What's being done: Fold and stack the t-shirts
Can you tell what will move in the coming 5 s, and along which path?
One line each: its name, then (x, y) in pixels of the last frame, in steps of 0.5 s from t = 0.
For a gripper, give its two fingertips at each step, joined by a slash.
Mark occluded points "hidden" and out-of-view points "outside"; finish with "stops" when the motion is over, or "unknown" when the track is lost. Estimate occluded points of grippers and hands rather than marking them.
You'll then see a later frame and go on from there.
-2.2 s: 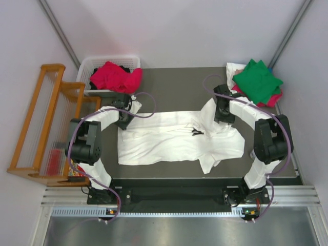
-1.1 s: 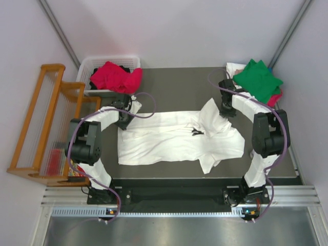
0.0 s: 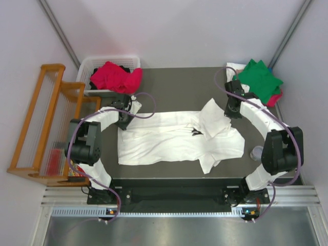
robot's left gripper: (122, 127)/(124, 129) (122, 127)/(124, 129) (121, 130)/(123, 132) (113, 132)/(122, 139) (114, 149)/(122, 158) (119, 149)/(127, 157) (118, 154)/(125, 162) (119, 158)/(124, 165) (119, 161)/(124, 168) stops
robot's right gripper: (231, 117)/(231, 117) (232, 126)/(235, 127) (224, 117)/(239, 121) (194, 165)/(206, 159) (199, 173)/(211, 169) (198, 172)/(207, 169) (198, 173)/(207, 170) (198, 172)/(207, 169) (199, 171)/(208, 168) (198, 170)/(206, 167) (202, 169)/(206, 168)

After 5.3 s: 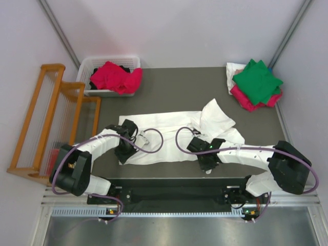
white t-shirt: (182, 137) (182, 137) (183, 136) (183, 136) (183, 133) (182, 132) stops
robot's left gripper: (124, 163)/(124, 163) (124, 160)/(124, 160) (120, 152)/(120, 152) (119, 150)/(119, 150) (118, 139)/(118, 139) (119, 131)/(119, 131) (114, 126)/(124, 135) (119, 127)/(129, 136) (120, 127)/(130, 137) stops
robot's right gripper: (206, 168)/(206, 168) (207, 168)/(207, 168) (212, 165)/(212, 165) (216, 166)/(216, 166) (215, 145)/(215, 145) (210, 129)/(210, 129) (204, 121)/(204, 121) (198, 120)/(214, 120) (193, 139)/(206, 136) (197, 156)/(207, 153) (192, 155)/(200, 152)

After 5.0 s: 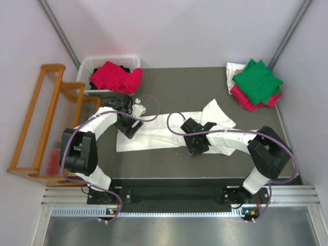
robot's left gripper: (122, 129)/(132, 138) (121, 131)/(131, 140) (120, 130)/(130, 139) (119, 131)/(129, 141) (119, 131)/(129, 140) (119, 132)/(129, 141) (119, 132)/(129, 141) (119, 124)/(130, 134) (135, 128)/(144, 138) (129, 126)/(139, 136) (126, 126)/(137, 135)
robot's right gripper: (192, 154)/(200, 152) (194, 150)/(198, 149) (200, 147)/(200, 147) (214, 119)/(214, 119) (222, 116)/(222, 116) (225, 113)/(225, 113) (226, 108)/(236, 109) (222, 103)/(240, 106) (213, 119)/(230, 121) (208, 125)/(225, 127) (207, 127)/(224, 129)

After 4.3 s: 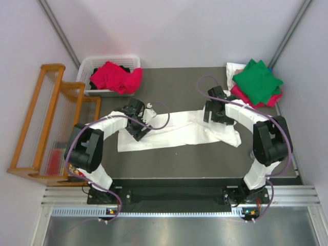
white t-shirt: (180, 128) (180, 128) (180, 128) (180, 128) (180, 127) (180, 124) (178, 121) (175, 119) (171, 118) stops
robot's left gripper: (131, 129)/(140, 139) (127, 122)/(138, 132) (126, 126)/(137, 136) (127, 127)/(137, 136) (126, 127)/(136, 136) (123, 134)/(133, 145) (128, 141)/(136, 153) (136, 144)/(142, 156) (148, 148)/(153, 161) (130, 125)/(140, 137) (124, 130)/(134, 141)
robot's right gripper: (209, 122)/(226, 124) (207, 127)/(224, 129) (207, 127)/(224, 129) (207, 127)/(224, 129) (207, 124)/(224, 126) (205, 116)/(221, 118) (201, 108)/(217, 110) (194, 98)/(209, 100) (184, 97)/(199, 98) (189, 95)/(204, 95) (200, 90)/(216, 90)

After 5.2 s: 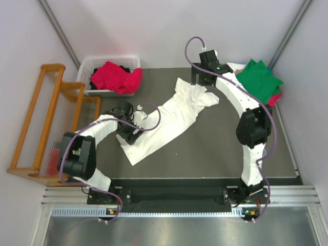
robot's left gripper: (124, 133)/(134, 143) (123, 133)/(133, 142) (123, 134)/(133, 143) (134, 138)/(141, 150) (135, 135)/(143, 146) (121, 115)/(132, 122) (107, 119)/(120, 120) (100, 119)/(114, 119) (93, 121)/(107, 117) (91, 121)/(105, 118) (89, 121)/(102, 117)
robot's right gripper: (195, 83)/(212, 83) (184, 105)/(200, 104) (189, 99)/(205, 100) (194, 94)/(209, 97) (195, 92)/(210, 94) (188, 79)/(205, 79) (153, 136)/(168, 127) (141, 148)/(154, 137) (130, 157)/(142, 145) (127, 161)/(139, 148) (130, 158)/(139, 149)

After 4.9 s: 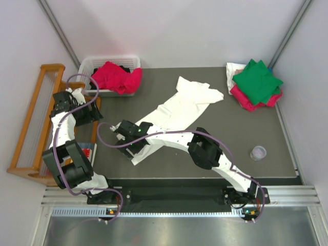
white t-shirt: (171, 117) (173, 118) (178, 122) stops
robot's left gripper: (89, 121)/(102, 117) (89, 121)/(102, 117) (87, 117)/(100, 113) (87, 117)/(101, 113) (88, 117)/(101, 114) (88, 118)/(102, 114) (89, 118)/(102, 115) (90, 119)/(103, 116) (90, 119)/(103, 116) (89, 118)/(102, 114) (88, 115)/(101, 111)
robot's right gripper: (129, 159)/(139, 149) (136, 159)/(145, 150) (158, 171)/(169, 161) (160, 183)/(171, 170) (148, 173)/(159, 160) (147, 170)/(158, 156) (151, 168)/(160, 157) (151, 165)/(157, 159) (144, 167)/(153, 156) (156, 174)/(165, 161) (150, 174)/(159, 161)

